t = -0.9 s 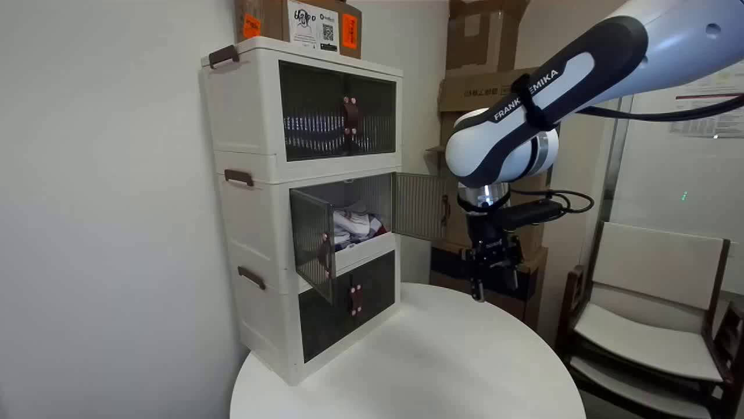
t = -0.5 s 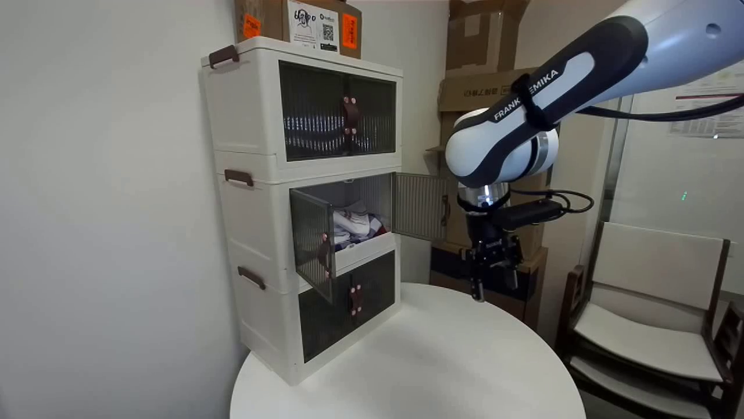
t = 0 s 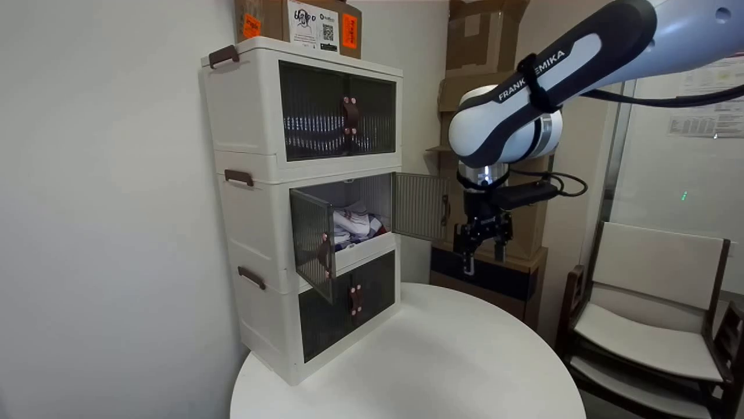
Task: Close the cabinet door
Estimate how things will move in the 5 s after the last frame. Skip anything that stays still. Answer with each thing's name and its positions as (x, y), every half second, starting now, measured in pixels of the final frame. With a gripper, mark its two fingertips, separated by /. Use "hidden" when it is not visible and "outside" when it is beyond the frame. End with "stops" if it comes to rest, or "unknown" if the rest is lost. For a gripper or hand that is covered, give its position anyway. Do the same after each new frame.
translucent ribbed cabinet door with brown handle: (420, 206) (420, 206) (420, 206) (420, 206) (420, 206) (420, 206) (419, 207) (414, 210) (408, 211) (404, 212) (396, 213)
gripper: (499, 262)/(471, 274) (497, 203)/(481, 216) (492, 175)/(477, 185) (479, 173)/(463, 180) (459, 164)/(444, 172) (458, 174)/(445, 181) (446, 187)/(436, 195) (432, 196)/(423, 205) (425, 198)/(416, 209) (418, 200)/(407, 213) (398, 201)/(382, 214)

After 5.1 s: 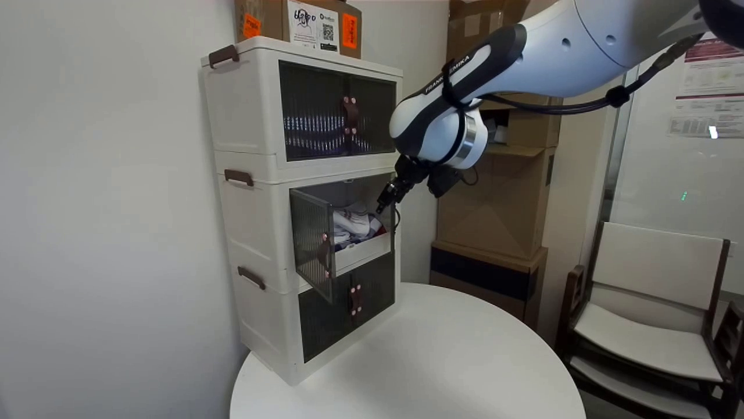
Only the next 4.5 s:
translucent ribbed cabinet door with brown handle: (393, 213) (390, 213) (383, 212) (379, 211) (377, 210) stops
gripper: (396, 202)/(379, 214) (389, 202)/(370, 212) (380, 196)/(362, 206) (370, 195)/(351, 204) (365, 200)/(347, 210) (366, 203)/(348, 212) (385, 219)/(365, 227) (421, 253)/(398, 261) (464, 286)/(434, 295) (468, 291)/(438, 299)

